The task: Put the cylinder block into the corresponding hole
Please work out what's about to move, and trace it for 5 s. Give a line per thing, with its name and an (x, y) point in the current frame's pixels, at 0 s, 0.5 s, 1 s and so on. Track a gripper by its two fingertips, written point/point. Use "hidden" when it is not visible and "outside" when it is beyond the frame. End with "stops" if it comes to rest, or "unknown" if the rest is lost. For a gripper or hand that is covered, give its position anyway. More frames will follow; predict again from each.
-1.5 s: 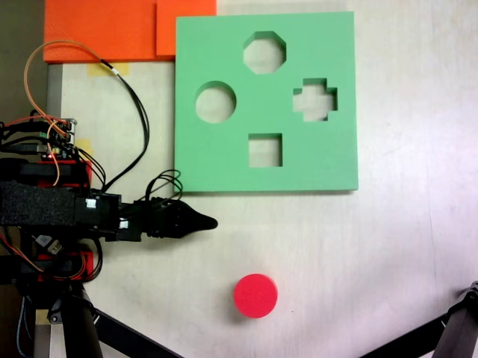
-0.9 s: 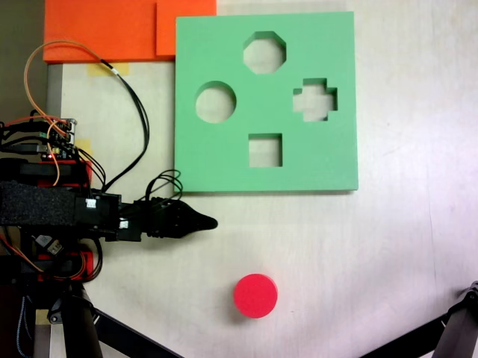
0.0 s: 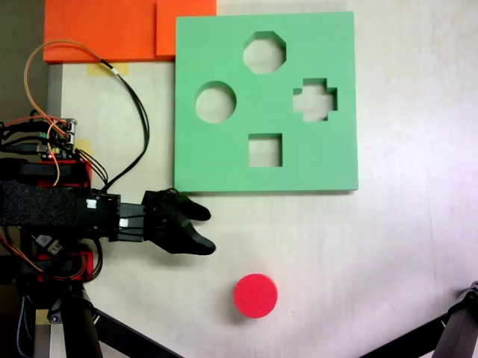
red cylinder block: (256, 295) (256, 295) (256, 295) (256, 295) (256, 295) (256, 295) (260, 299) (264, 304) (269, 309) (270, 310) (269, 295)
black robot gripper: (210, 216)/(214, 248) (219, 207)/(209, 257) (228, 199)/(205, 266) (235, 202)/(198, 277) (235, 223)/(188, 293) (252, 249)/(198, 312) (266, 266)/(217, 323) (278, 280)/(238, 332) (291, 295)/(259, 341) (294, 298)/(264, 342) (291, 280)/(263, 328)

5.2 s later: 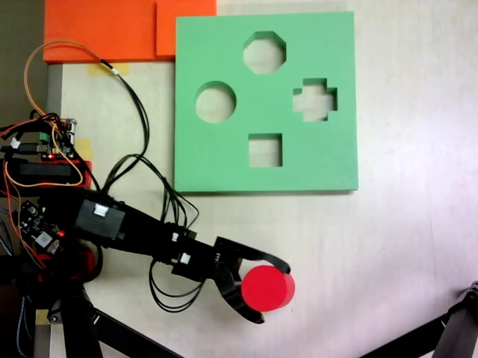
red cylinder block: (268, 288) (252, 217) (236, 147) (214, 104) (200, 93) (207, 94) (222, 98) (221, 89) (215, 90) (213, 94) (210, 97)
black robot gripper: (289, 271)/(263, 321) (263, 195)/(258, 247) (237, 119)/(253, 172) (209, 77)/(239, 123) (193, 69)/(228, 108) (202, 69)/(234, 109) (219, 72)/(248, 115) (216, 63)/(248, 104) (206, 64)/(239, 104) (203, 68)/(235, 108) (200, 71)/(232, 112)

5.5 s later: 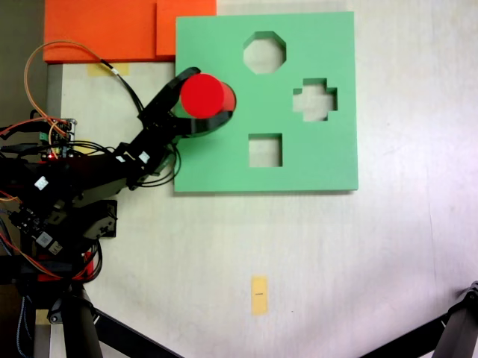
red cylinder block: (208, 97) (210, 93) (213, 89) (213, 89) (209, 94) (206, 96) (210, 96) (214, 96) stops
black robot gripper: (199, 69)/(232, 113) (202, 66)/(235, 107) (206, 62)/(238, 102) (205, 62)/(238, 101) (198, 68)/(232, 108) (195, 71)/(228, 111) (201, 72)/(234, 111) (209, 71)/(241, 111) (215, 68)/(247, 115) (205, 74)/(238, 132) (173, 95)/(209, 153)

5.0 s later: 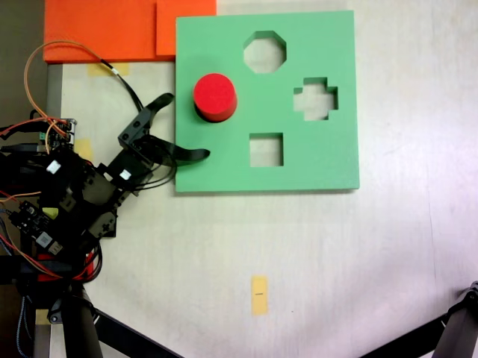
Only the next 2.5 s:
black robot gripper: (173, 95)/(209, 153) (191, 159)/(212, 193) (209, 222)/(215, 232) (216, 242)/(216, 243) (216, 234)/(216, 235) (217, 225)/(217, 227)

